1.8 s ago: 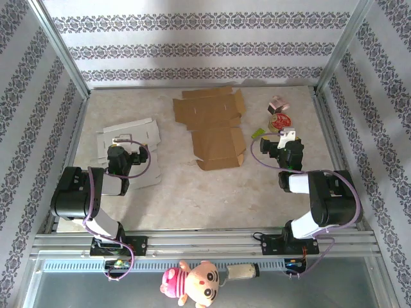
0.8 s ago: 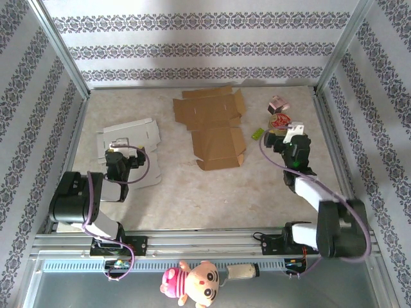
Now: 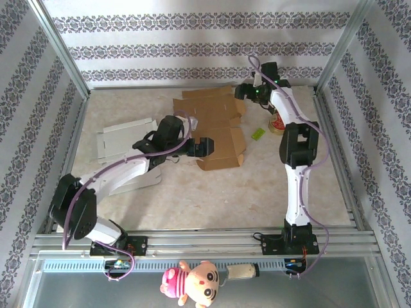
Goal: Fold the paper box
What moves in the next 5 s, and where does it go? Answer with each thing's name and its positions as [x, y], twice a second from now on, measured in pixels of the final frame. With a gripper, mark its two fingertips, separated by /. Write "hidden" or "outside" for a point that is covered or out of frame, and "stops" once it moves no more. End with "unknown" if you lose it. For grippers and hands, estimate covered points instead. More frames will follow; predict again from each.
brown cardboard box: [212, 126] [207, 129] [211, 155] stops
robot's left gripper: [195, 145]/[214, 146] [169, 142]/[189, 138] [159, 136]/[172, 130] [172, 147]/[181, 142] [182, 139]/[183, 139] [188, 129]/[188, 129] [189, 128]/[189, 128] [177, 117]/[185, 121] [176, 119]/[181, 115] [191, 122]/[191, 122] [200, 124]/[202, 122]
robot's right gripper: [238, 95]/[254, 99] [238, 109]/[238, 109] [240, 131]/[240, 131] [242, 135]/[242, 135] [240, 127]/[251, 126] [230, 121]/[240, 106] [231, 118]/[234, 113] [226, 119]/[226, 119] [222, 118]/[222, 118] [219, 117]/[219, 117] [218, 117]/[218, 117]

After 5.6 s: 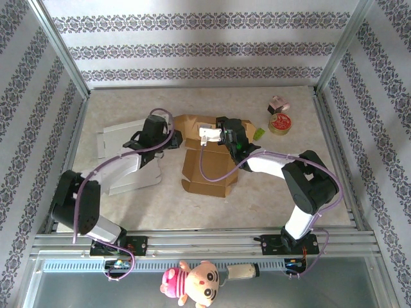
brown cardboard box: [212, 154] [212, 154] [212, 154] [213, 155] [213, 157] [213, 157] [214, 158] [215, 160] stops
robot's left gripper: [177, 137]/[180, 136] [181, 150]/[190, 149] [194, 142]/[199, 141] [200, 147]/[205, 148] [159, 119]/[166, 119] [173, 126]/[177, 126] [191, 135]/[194, 135] [189, 143]/[192, 146] [189, 134]/[194, 141] [169, 120]/[175, 129] [174, 123]/[178, 131]

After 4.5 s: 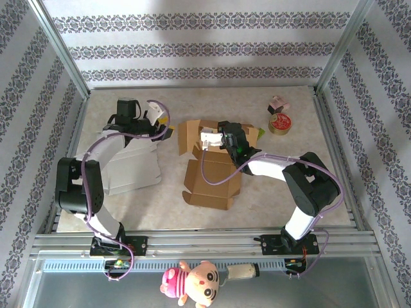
brown cardboard box: [215, 162] [216, 162] [217, 163] [216, 161] [218, 156] [216, 154] [210, 164] [210, 172] [214, 174] [214, 170] [214, 166]
robot's left gripper: [169, 120]/[175, 129] [173, 123]/[178, 132] [190, 132]/[193, 140] [197, 136]/[200, 144] [203, 134]/[206, 137] [204, 130]/[204, 131] [204, 139]/[204, 139] [206, 143]/[207, 147] [207, 147]/[209, 153] [213, 142]/[214, 145] [215, 142]/[216, 143]
robot's right gripper: [220, 124]/[220, 124] [220, 125]/[220, 125] [220, 125]/[220, 125] [220, 125]/[220, 125] [224, 123]/[224, 123] [216, 143]/[223, 127] [231, 106]/[248, 102] [215, 136]/[226, 136] [218, 139]/[225, 139] [220, 138]/[228, 139] [226, 135]/[233, 138]

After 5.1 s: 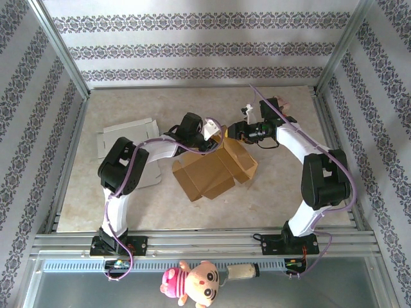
brown cardboard box: [215, 166] [214, 167] [213, 163] [209, 156] [218, 166] [218, 166] [215, 167] stops
robot's left gripper: [214, 139]/[218, 144] [218, 132]/[223, 139] [221, 133]/[222, 135] [197, 127]/[198, 127] [189, 143]/[198, 145] [175, 132]/[196, 130] [190, 138]/[204, 134] stops
robot's right gripper: [226, 136]/[232, 138] [225, 136]/[232, 139] [225, 136]/[232, 139] [239, 121]/[253, 128] [237, 126]/[252, 134] [226, 129]/[241, 135] [222, 134]/[228, 137] [228, 135]/[238, 141] [230, 158]/[241, 163] [231, 150]/[241, 154] [221, 147]/[228, 149]

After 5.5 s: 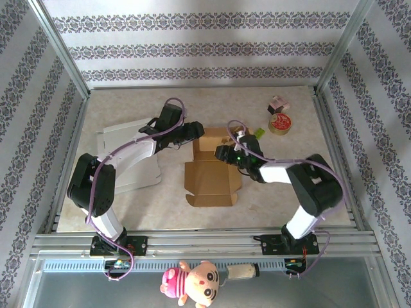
brown cardboard box: [215, 166] [215, 166] [215, 165] [212, 156] [211, 150] [212, 148] [215, 148] [214, 149] [211, 148] [209, 153] [217, 156]
robot's left gripper: [192, 136]/[202, 132] [191, 136]/[202, 132] [192, 136]/[203, 131] [180, 133]/[197, 128] [202, 159]/[202, 159] [217, 169]/[217, 169] [221, 168]/[221, 168] [218, 166]/[220, 166] [188, 124]/[198, 120] [197, 119]/[207, 116] [198, 128]/[205, 124]
robot's right gripper: [216, 151]/[224, 153] [244, 144]/[262, 145] [240, 140]/[248, 141] [245, 146]/[246, 146] [247, 144]/[247, 144] [246, 143]/[248, 144] [238, 145]/[240, 146] [239, 151]/[239, 151] [236, 151]/[237, 152] [235, 153]/[236, 153] [225, 146]/[230, 147]

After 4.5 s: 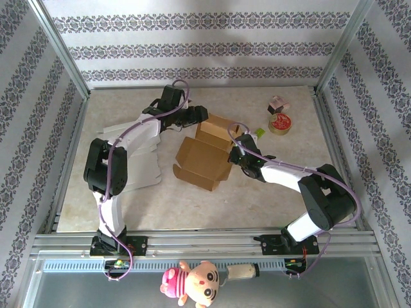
brown cardboard box: [209, 153] [217, 156] [218, 154] [219, 154] [219, 154] [220, 154] [221, 152] [225, 150] [225, 146] [226, 155] [243, 165]
robot's left gripper: [198, 120]/[207, 117] [198, 128]/[205, 124] [196, 130]/[205, 126] [196, 129]/[204, 125] [194, 123]/[205, 118] [200, 125]/[207, 122] [199, 125]/[206, 122] [198, 126]/[206, 120] [192, 127]/[201, 120] [169, 123]/[183, 118] [167, 132]/[181, 128]
robot's right gripper: [235, 153]/[236, 153] [225, 146]/[230, 147] [217, 153]/[236, 153] [255, 136]/[276, 131] [246, 139]/[259, 128] [233, 141]/[241, 130] [230, 133]/[234, 128] [233, 127]/[235, 125] [228, 122]/[228, 121] [229, 130]/[229, 129] [229, 147]/[229, 146]

